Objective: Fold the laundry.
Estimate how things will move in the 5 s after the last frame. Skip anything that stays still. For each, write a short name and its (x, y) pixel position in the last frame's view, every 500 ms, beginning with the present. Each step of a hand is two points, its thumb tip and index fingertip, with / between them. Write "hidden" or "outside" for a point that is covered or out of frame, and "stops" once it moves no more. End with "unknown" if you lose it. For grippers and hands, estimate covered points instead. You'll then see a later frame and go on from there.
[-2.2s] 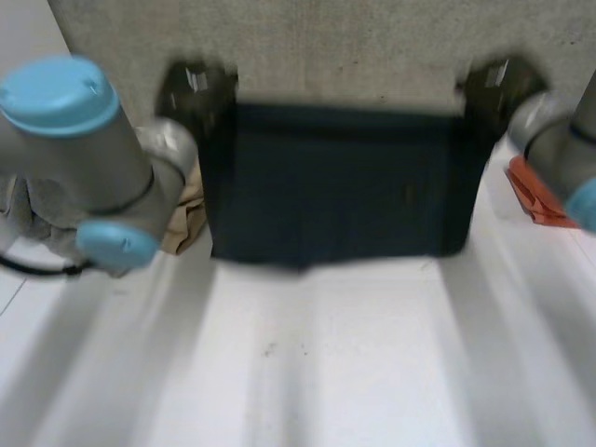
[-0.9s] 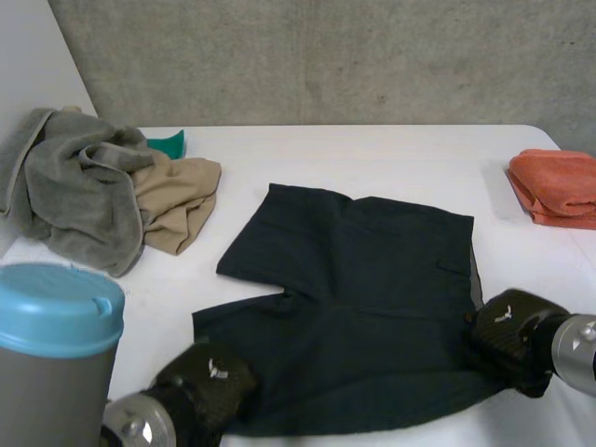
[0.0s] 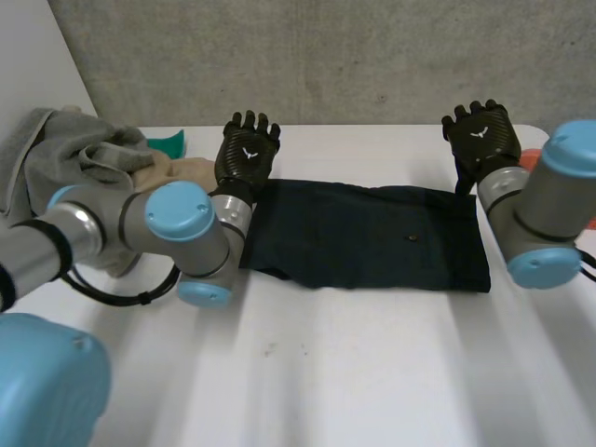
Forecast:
dark green shorts: (365, 237) (374, 235) (383, 233) (369, 245) (357, 253) (354, 254) (350, 255) (346, 250) (378, 204) (509, 96) (532, 129)
left robot hand: (264, 194)/(276, 128) (253, 205)/(268, 125) (243, 215)/(259, 123) (247, 192)/(262, 91) (305, 223)/(324, 136) (323, 252)/(343, 196) (316, 267)/(361, 200) (321, 289)/(402, 191) (316, 282)/(399, 183) (311, 267)/(388, 164) (309, 258)/(383, 155)
right robot hand: (461, 194)/(447, 120) (424, 206)/(409, 151) (387, 219)/(371, 181) (369, 213)/(356, 148) (398, 231)/(385, 155) (412, 257)/(394, 196) (390, 282)/(371, 217) (365, 296)/(350, 225) (396, 221)/(380, 179) (521, 104)/(508, 67) outside

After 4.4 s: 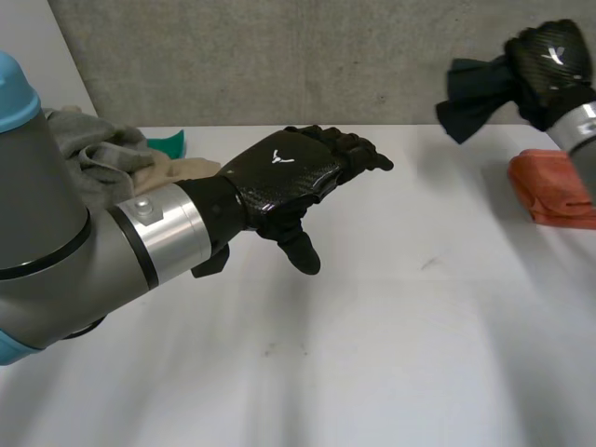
dark green shorts: (505, 89) (528, 123) (551, 156) (560, 170) stops
gray towel: (74, 186) (74, 186) (74, 186) (74, 186) (74, 186) (137, 209) (241, 247) (345, 285) (366, 292) (364, 291) (354, 284)
left robot hand: (312, 268)/(389, 166) (309, 260)/(384, 157) (307, 252)/(378, 148) (304, 237)/(375, 130) (175, 191)/(214, 107) (125, 179)/(146, 108) (182, 204)/(208, 125) (239, 228)/(271, 143) (256, 244)/(280, 191) (261, 239)/(278, 214) (247, 174)/(264, 147)
right robot hand: (521, 104)/(508, 67) outside outside outside (399, 259)/(372, 174) (416, 260)/(388, 176) (443, 261)/(415, 178) (470, 262)/(442, 180) (475, 297)/(445, 221) (478, 322)/(447, 264) (491, 323)/(429, 242)

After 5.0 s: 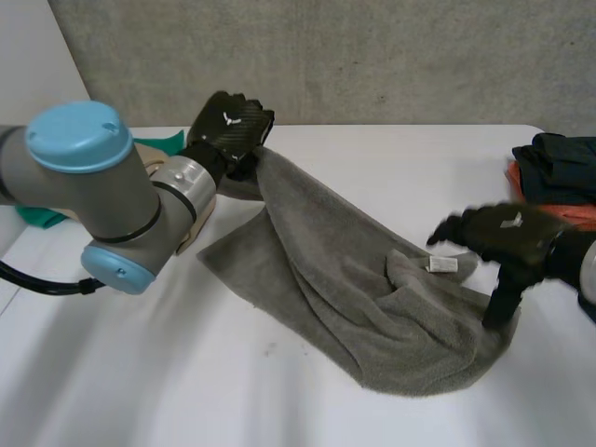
gray towel: (354, 284) (338, 265) (330, 255) (342, 235) (348, 59) (359, 195) (369, 247) (371, 239) (362, 225) (346, 210) (348, 250)
left robot hand: (247, 174)/(264, 147) (243, 130)/(262, 95) (245, 106)/(271, 63) (253, 112)/(285, 69) (188, 46)/(209, 18) (223, 202)/(241, 170) (232, 239)/(250, 205) (244, 203)/(263, 167) (249, 171)/(268, 133) (205, 188)/(222, 156) (209, 217)/(223, 190)
right robot hand: (491, 323)/(429, 242) (431, 277)/(387, 207) (372, 242)/(346, 184) (352, 229)/(337, 202) (444, 69)/(432, 45) (438, 228)/(420, 171) (473, 313)/(449, 249) (416, 327)/(400, 264) (385, 307)/(383, 266) (483, 225)/(478, 201) (490, 217)/(475, 192)

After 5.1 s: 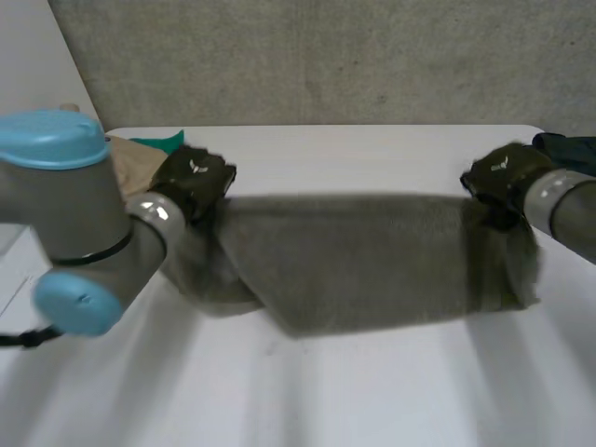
gray towel: (349, 261) (328, 236) (307, 210) (307, 216) (311, 220) (312, 221) (312, 221) (327, 264) (342, 280) (348, 258) (345, 258)
left robot hand: (212, 223)/(225, 197) (206, 244)/(219, 217) (200, 265)/(213, 238) (195, 266)/(209, 216) (168, 270)/(181, 210) (177, 279)/(189, 237) (188, 277)/(197, 248) (156, 348)/(178, 319) (164, 307)/(184, 278) (199, 225)/(214, 190) (209, 224)/(229, 157)
right robot hand: (486, 220)/(469, 194) (474, 237)/(461, 212) (462, 255)/(453, 230) (465, 258)/(462, 237) (484, 264)/(481, 246) (490, 266)/(486, 248) (488, 267)/(485, 248) (536, 323)/(518, 300) (535, 300)/(512, 276) (496, 226)/(480, 192) (493, 235)/(478, 167)

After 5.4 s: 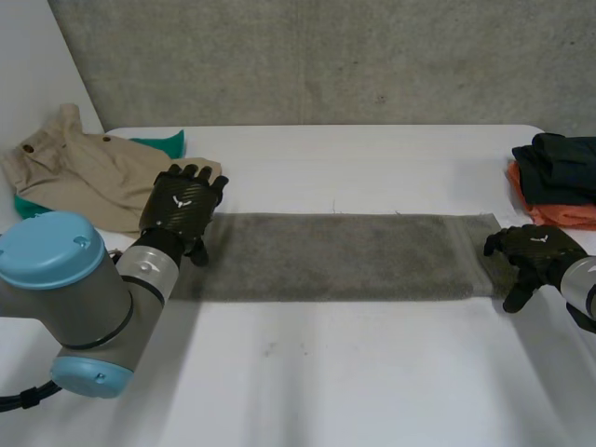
gray towel: (345, 258) (341, 256) (338, 254) (331, 270) (330, 274) (331, 274) (332, 272) (330, 274) (328, 281) (325, 287) (323, 286)
left robot hand: (202, 261)/(223, 180) (187, 254)/(207, 170) (172, 248)/(191, 161) (223, 243)/(250, 151) (264, 260)/(290, 178) (257, 268)/(280, 191) (230, 266)/(252, 181) (237, 273)/(261, 185) (264, 287)/(291, 200) (287, 297)/(324, 208) (300, 289)/(364, 194)
right robot hand: (509, 308)/(487, 251) (407, 282)/(387, 240) (305, 257)/(287, 229) (348, 276)/(316, 206) (398, 313)/(369, 243) (422, 314)/(402, 266) (351, 285)/(333, 254) (321, 277)/(301, 239) (356, 285)/(332, 228) (379, 298)/(350, 226) (350, 333)/(317, 260)

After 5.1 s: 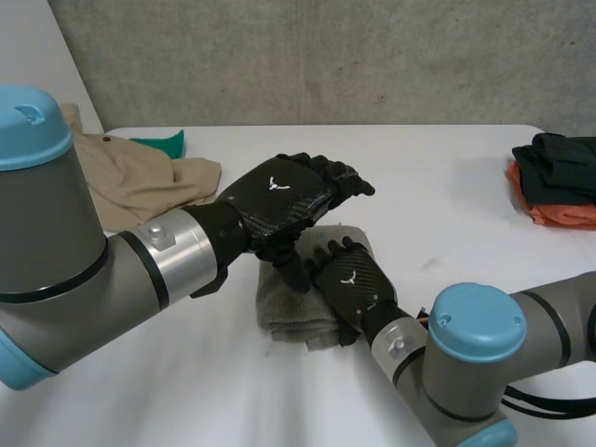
gray towel: (322, 286) (313, 261) (321, 244) (464, 102) (530, 68) (544, 108) (559, 148) (562, 156) stops
khaki shorts: (114, 183) (114, 183) (114, 183) (114, 183) (114, 183) (114, 183) (114, 183) (114, 183) (134, 192) (237, 238) (339, 285)
left robot hand: (303, 287)/(372, 191) (303, 287)/(372, 192) (303, 288)/(372, 191) (287, 267)/(354, 167) (270, 243)/(331, 141) (252, 217)/(305, 113) (234, 191)/(280, 86) (167, 197)/(196, 115) (125, 216)/(144, 156) (233, 260)/(279, 184) (341, 305)/(415, 212)
right robot hand: (345, 340)/(310, 266) (332, 296)/(306, 246) (335, 276)/(314, 235) (495, 115)/(481, 84) outside outside outside outside (423, 285)/(392, 204) (447, 269)/(422, 187) (470, 252)/(453, 170)

